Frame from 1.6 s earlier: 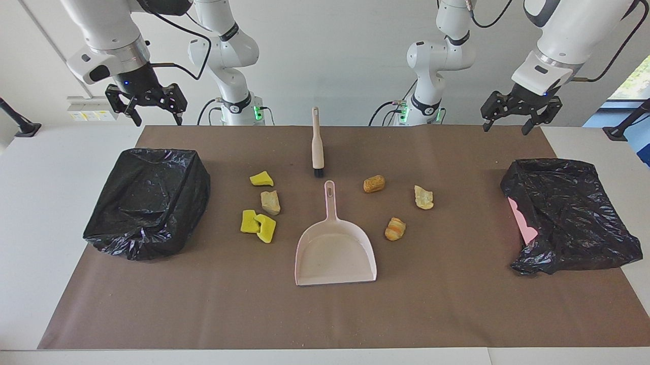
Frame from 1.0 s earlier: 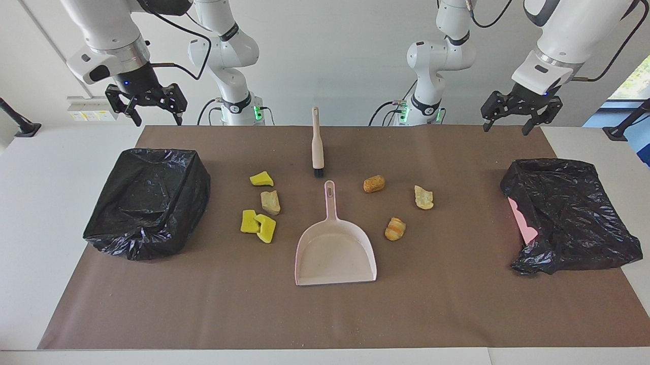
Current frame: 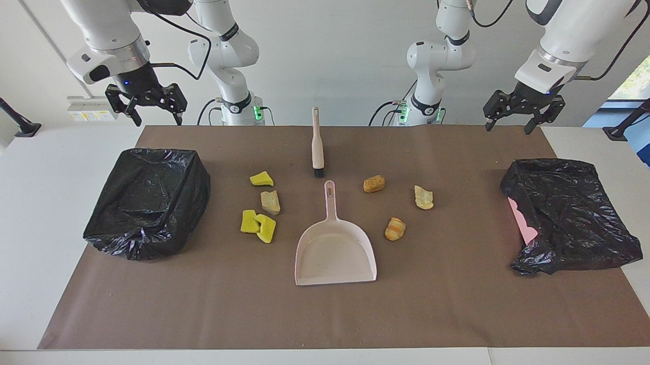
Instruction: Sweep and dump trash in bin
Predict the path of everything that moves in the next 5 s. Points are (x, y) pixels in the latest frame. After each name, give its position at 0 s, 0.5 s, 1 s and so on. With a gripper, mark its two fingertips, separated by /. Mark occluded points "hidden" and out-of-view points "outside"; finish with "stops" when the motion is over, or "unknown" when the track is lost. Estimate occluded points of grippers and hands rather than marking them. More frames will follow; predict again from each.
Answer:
robot's left gripper: (491, 128)/(527, 131) (491, 128)/(527, 131) (490, 128)/(526, 130) (482, 127)/(518, 130) (424, 127)/(457, 128) (370, 129)/(399, 129) (322, 124)/(347, 124) (312, 125)/(335, 126) (307, 127)/(329, 128) stops

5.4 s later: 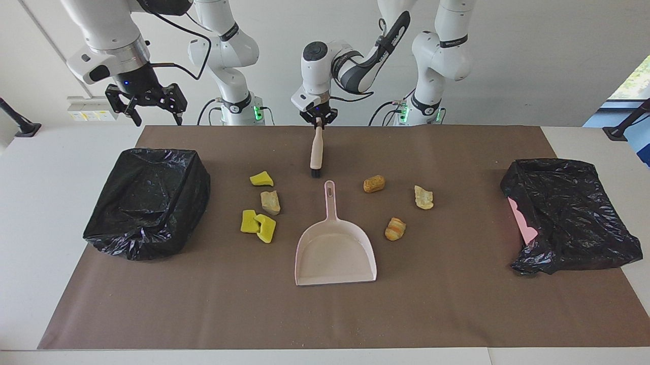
beige hand brush: (317, 146) (328, 149) (362, 152) (406, 156) (432, 159) (431, 160) (422, 164) (401, 170) (401, 178) (425, 189) (444, 210)
croissant piece with pale underside: (424, 198) (424, 198) (424, 198) (424, 198) (424, 198) (424, 198) (416, 199) (395, 203) (378, 209) (370, 216) (370, 216)
robot's left gripper: (315, 128)/(321, 129) (324, 130)/(330, 130) (354, 128)/(361, 126) (397, 137)/(403, 133) (414, 143)/(420, 139) (414, 144)/(419, 141) (412, 148)/(417, 144) (396, 153)/(402, 151) (389, 150)/(396, 151) (426, 160)/(433, 162) (460, 187)/(468, 190)
robot's right gripper: (141, 124)/(179, 123) (141, 124)/(179, 123) (141, 124)/(179, 123) (141, 124)/(179, 123) (141, 124)/(179, 123) (141, 124)/(179, 123) (138, 123)/(176, 122) (171, 130)/(209, 127) (264, 179)/(296, 177) (310, 206)/(339, 205) (316, 207)/(344, 203)

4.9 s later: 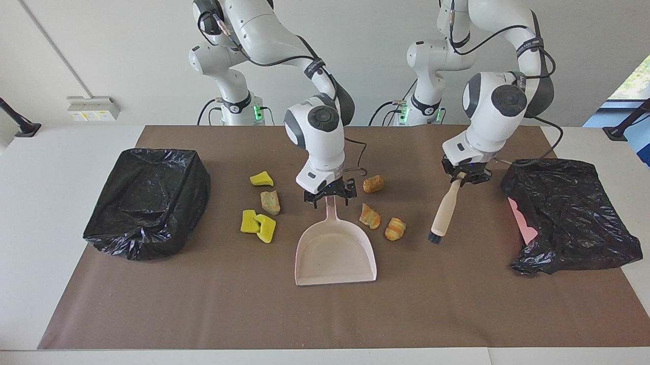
beige hand brush: (446, 206) (438, 229) (406, 225) (402, 216) (385, 195) (388, 191) (395, 186) (399, 183) (363, 180) (335, 176) (345, 173)
pink dustpan: (334, 246) (335, 247) (316, 247) (302, 219) (307, 197) (304, 195) (304, 193) (309, 193) stops
brown bread roll: (374, 184) (374, 184) (374, 184) (374, 184) (374, 184) (374, 184) (374, 184) (374, 184) (349, 183) (317, 182) (310, 182)
croissant piece with pale underside: (370, 216) (370, 216) (370, 216) (370, 216) (354, 201) (354, 201) (354, 202) (354, 202) (335, 203) (312, 203) (307, 203)
striped golden croissant piece: (395, 229) (395, 229) (395, 229) (394, 229) (374, 206) (373, 205) (373, 205) (373, 205) (351, 205) (328, 205) (324, 205)
robot's left gripper: (454, 182)/(462, 185) (451, 207)/(458, 211) (426, 207)/(432, 212) (422, 203)/(427, 208) (401, 180)/(407, 186) (396, 169)/(403, 172) (395, 161)/(402, 161) (391, 160)/(398, 160) (357, 161)/(363, 160) (323, 153)/(329, 154) (336, 153)/(342, 153)
robot's right gripper: (317, 207)/(345, 204) (321, 208)/(333, 206) (295, 208)/(304, 205) (262, 193)/(268, 186) (268, 183)/(272, 175) (259, 181)/(262, 173) (270, 186)/(272, 178) stops

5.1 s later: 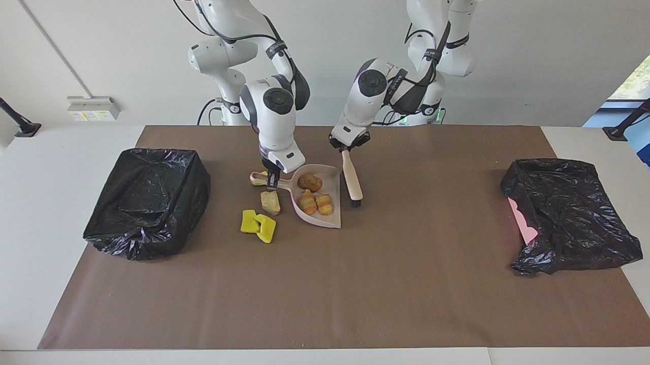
beige hand brush: (349, 172) (347, 145) (336, 137) (332, 135) stops
pink dustpan: (310, 193) (281, 195) (200, 184) (137, 173) (118, 165) (116, 167) (103, 165) (95, 159) (119, 153) (202, 181) (271, 208)
brown bread roll: (310, 182) (284, 184) (209, 171) (153, 161) (149, 159) (170, 165) stops
croissant piece with pale underside: (307, 203) (275, 204) (189, 190) (127, 178) (117, 174) (135, 180) (157, 184) stops
striped golden croissant piece: (324, 205) (294, 208) (208, 198) (146, 188) (137, 182) (154, 184) (173, 182) stops
robot's left gripper: (341, 151)/(347, 150) (340, 126)/(346, 125) (325, 118)/(331, 117) (323, 117)/(329, 117) (322, 118)/(330, 118) (309, 118)/(332, 117) (320, 127)/(347, 130) (386, 131)/(416, 137) (432, 127)/(466, 131) (442, 128)/(476, 131) (468, 131)/(502, 134)
robot's right gripper: (274, 189)/(275, 182) (240, 186)/(243, 178) (148, 164)/(156, 156) (81, 146)/(89, 139) (64, 149)/(69, 140) (64, 157)/(66, 148) (52, 155)/(54, 146) (37, 144)/(40, 134) (64, 119)/(73, 112) (172, 138)/(184, 135) (261, 165)/(271, 164)

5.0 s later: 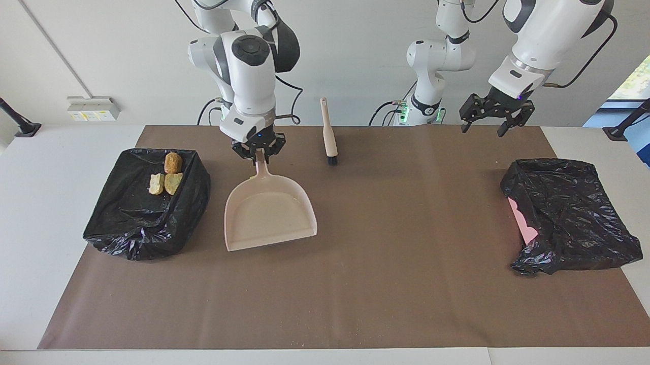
pink dustpan: (268, 207) (330, 233) (344, 239) stops
robot's left gripper: (467, 131)/(500, 134) (489, 136)/(524, 138) (497, 137)/(533, 139) (498, 136)/(533, 137) (511, 135)/(546, 135) (483, 138)/(518, 138) (407, 169)/(439, 170) (357, 195)/(386, 196) (323, 198)/(350, 199) (328, 202)/(354, 202) (338, 202)/(347, 202)
robot's right gripper: (257, 164)/(267, 163) (324, 191)/(334, 191) (338, 201)/(348, 200) (331, 201)/(354, 200) (299, 174)/(329, 173) (305, 139)/(333, 137) (314, 122)/(338, 119) (314, 117)/(336, 114) (315, 113)/(336, 110) (323, 115)/(329, 114) (321, 111)/(327, 110)

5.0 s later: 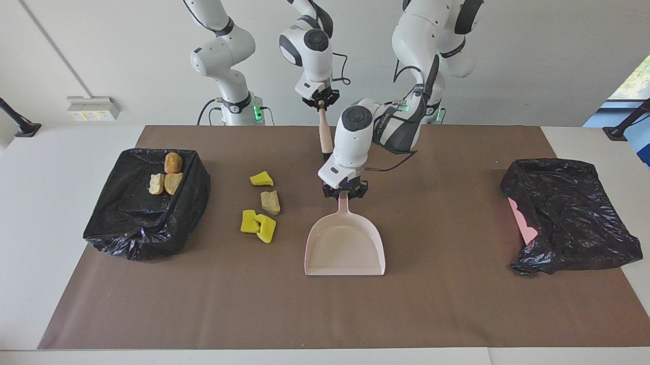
beige hand brush: (324, 131) (290, 135) (244, 169) (229, 197) (230, 206) (250, 201) (281, 194) (313, 183) (279, 174) (240, 170) (243, 171)
pink dustpan: (344, 239) (344, 239) (344, 239) (354, 244) (367, 244) (367, 227) (357, 210) (355, 202) (349, 196) (345, 192) (345, 189)
tan bread chunk: (270, 202) (270, 202) (270, 202) (270, 202) (270, 202) (275, 201) (300, 196) (333, 190) (340, 184) (338, 180) (338, 178)
yellow sponge block: (250, 221) (250, 221) (250, 221) (250, 221) (252, 221) (264, 218) (296, 213) (328, 207) (328, 202) (322, 198) (322, 195)
curved yellow sponge piece: (266, 228) (266, 228) (266, 228) (266, 228) (268, 228) (280, 225) (311, 221) (341, 216) (344, 208) (339, 204) (339, 202)
robot's left gripper: (339, 202)/(346, 202) (337, 202)/(348, 202) (333, 202)/(353, 202) (344, 204)/(354, 205) (387, 203)/(396, 208) (402, 200)/(408, 207) (394, 191)/(398, 198) (387, 184)/(391, 191) (384, 180)/(387, 187) (380, 176)/(383, 183) (380, 173)/(383, 180)
robot's right gripper: (319, 110)/(325, 109) (288, 113)/(295, 114) (244, 142)/(251, 142) (227, 173)/(235, 173) (222, 179)/(230, 179) (246, 174)/(254, 174) (283, 168)/(290, 167) (323, 154)/(330, 153) (280, 145)/(287, 144) (234, 139)/(241, 140) (255, 143)/(262, 143)

